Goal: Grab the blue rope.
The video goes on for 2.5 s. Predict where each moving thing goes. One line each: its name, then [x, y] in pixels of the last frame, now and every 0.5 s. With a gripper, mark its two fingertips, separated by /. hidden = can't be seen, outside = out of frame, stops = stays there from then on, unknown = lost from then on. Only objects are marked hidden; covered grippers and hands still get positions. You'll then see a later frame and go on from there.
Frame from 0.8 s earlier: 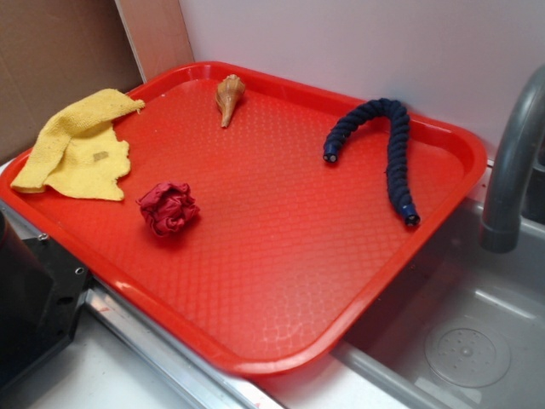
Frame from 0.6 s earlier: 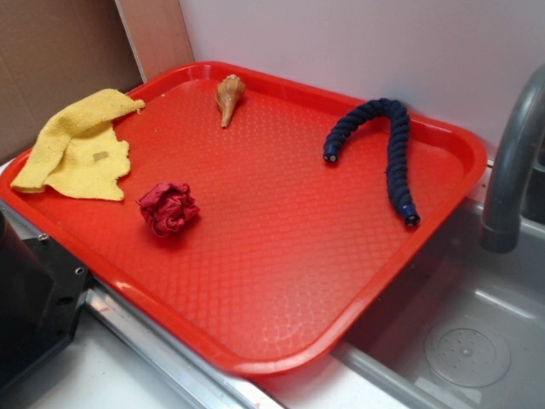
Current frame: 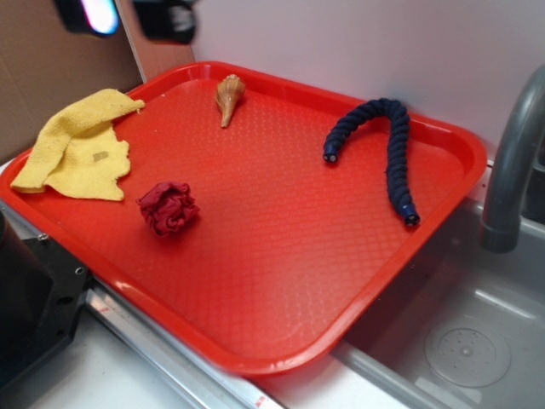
blue rope: [380, 146] [380, 146] [380, 146] [377, 146] [364, 147] [288, 113]
black robot gripper: [104, 32]/[148, 38] [271, 101]/[327, 95] [339, 151]/[395, 154] [369, 169]/[412, 175] [364, 173]/[378, 176] [269, 112]/[284, 114]

